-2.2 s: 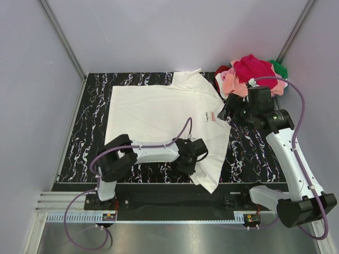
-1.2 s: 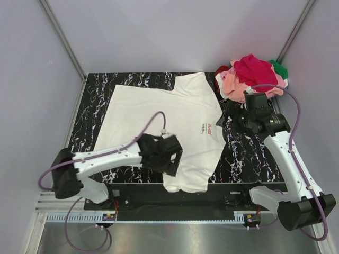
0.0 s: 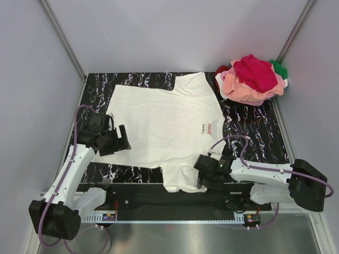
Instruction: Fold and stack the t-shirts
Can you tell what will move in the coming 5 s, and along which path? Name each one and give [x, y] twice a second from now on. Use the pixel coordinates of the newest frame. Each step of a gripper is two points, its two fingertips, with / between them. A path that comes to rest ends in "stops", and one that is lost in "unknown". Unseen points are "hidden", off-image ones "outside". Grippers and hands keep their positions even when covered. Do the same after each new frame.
white t-shirt with red print: [166, 129] [166, 129] [167, 128] [169, 130] [169, 128] [169, 122] [169, 116] [170, 118] [169, 133] stops
robot's left gripper: [114, 152]/[130, 147] [109, 158]/[121, 148] [104, 169]/[111, 155] [105, 160]/[105, 159] [98, 148]/[98, 148] [100, 115]/[100, 115] [113, 110]/[113, 110] [97, 128]/[97, 128] [100, 143]/[100, 143] [104, 146]/[104, 146] [104, 144]/[104, 144]
robot's right gripper: [199, 187]/[211, 190] [201, 184]/[201, 184] [207, 167]/[207, 167] [214, 169]/[214, 169] [214, 171]/[214, 171] [212, 128]/[212, 128] [211, 128]/[211, 128] [217, 143]/[217, 143] [213, 162]/[213, 162] [206, 181]/[220, 185] [203, 180]/[213, 181]

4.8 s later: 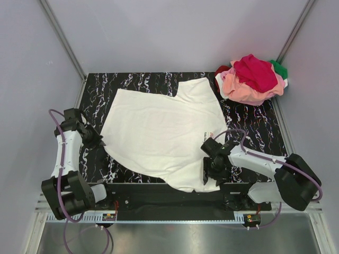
white t-shirt with red print: [169, 133] [169, 133] [168, 133] [169, 130] [169, 123] [169, 120] stops
robot's left gripper: [104, 145]/[104, 145] [104, 145]/[104, 145] [104, 145]/[104, 145] [101, 136]/[101, 136] [102, 129]/[102, 129] [108, 124]/[108, 124] [102, 123]/[110, 118] [107, 132]/[117, 127] [107, 143]/[117, 138] stops
robot's right gripper: [205, 184]/[216, 185] [202, 179]/[210, 180] [205, 181]/[205, 181] [205, 160]/[205, 160] [208, 137]/[208, 137] [211, 130]/[211, 130] [208, 117]/[220, 122] [201, 138]/[212, 144] [199, 139]/[209, 144] [200, 142]/[204, 144] [197, 126]/[197, 126]

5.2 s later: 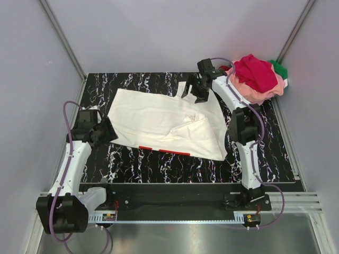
robot's left gripper: [107, 141]/[117, 136] [107, 141]/[117, 137] [108, 141]/[117, 137] [108, 141]/[117, 137] [108, 141]/[117, 137] [108, 141]/[117, 137] [102, 146]/[114, 138] [103, 153]/[111, 144] [105, 141]/[105, 141] [97, 143]/[106, 133] [104, 136]/[104, 136]
robot's right gripper: [183, 98]/[195, 103] [194, 117]/[207, 121] [186, 121]/[197, 125] [184, 120]/[189, 122] [175, 113]/[175, 113] [175, 108]/[184, 111] [204, 117]/[217, 121] [214, 151]/[228, 157] [217, 157]/[217, 157] [220, 149]/[220, 149] [221, 150]/[221, 150]

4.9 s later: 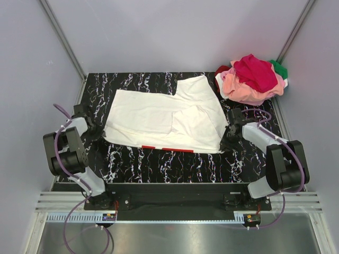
white t-shirt with red print: [169, 118] [168, 124] stops
robot's left gripper: [104, 137]/[104, 136] [96, 149]/[101, 142] [104, 149]/[110, 141] [116, 139]/[123, 134] [114, 140]/[122, 134] [114, 148]/[123, 142] [105, 123]/[113, 116] [107, 140]/[117, 133] [106, 145]/[117, 138] [106, 147]/[117, 140] [103, 116]/[112, 109]
robot's right gripper: [221, 150]/[221, 150] [222, 146]/[230, 151] [219, 140]/[234, 149] [205, 83]/[218, 90] [195, 80]/[207, 86] [190, 88]/[201, 93] [189, 87]/[201, 91] [192, 76]/[204, 80] [189, 79]/[196, 83] [189, 85]/[189, 85] [192, 72]/[192, 72]

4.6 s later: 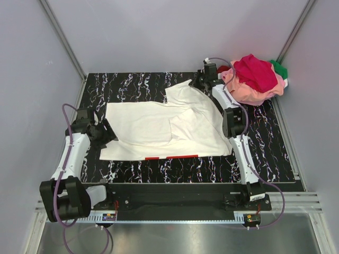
white t-shirt with red print: [167, 126] [168, 125] [167, 127] [166, 129] [166, 128] [167, 128] [166, 136] [166, 139] stops
robot's left gripper: [106, 146]/[117, 139] [102, 108]/[110, 100] [106, 103]/[113, 96] [111, 104]/[116, 100] [113, 104]/[113, 104] [108, 103]/[108, 103] [106, 119]/[106, 119] [92, 136]/[106, 130] [103, 130]/[116, 124] [105, 140]/[119, 135] [105, 140]/[119, 136]
robot's right gripper: [189, 85]/[189, 85] [192, 70]/[192, 70] [192, 85]/[192, 85] [193, 88]/[193, 88] [196, 87]/[196, 87] [208, 89]/[208, 89] [215, 107]/[215, 107] [220, 128]/[232, 134] [205, 119]/[215, 124] [191, 124]/[200, 126] [194, 130]/[196, 131]

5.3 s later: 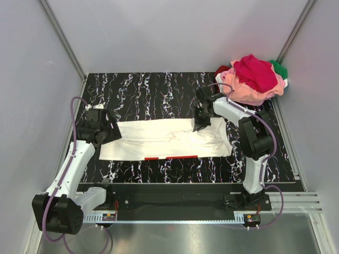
white t-shirt with red print: [166, 139] [166, 139] [166, 139] [166, 139] [166, 139] [166, 139] [166, 139] [166, 139] [169, 138] [173, 134] [176, 132]
robot's left gripper: [105, 140]/[119, 135] [105, 139]/[119, 135] [105, 139]/[119, 135] [106, 139]/[119, 135] [106, 139]/[119, 135] [106, 139]/[119, 135] [106, 139]/[119, 135] [106, 139]/[119, 135] [107, 140]/[120, 135] [107, 140]/[120, 136] [117, 143]/[130, 139]
robot's right gripper: [195, 131]/[195, 131] [188, 144]/[194, 143] [183, 141]/[199, 137] [188, 135]/[190, 134] [185, 156]/[197, 153] [206, 130]/[218, 132] [209, 123]/[219, 126] [210, 124]/[218, 126] [218, 115]/[218, 115] [215, 101]/[219, 102] [214, 114]/[226, 118]

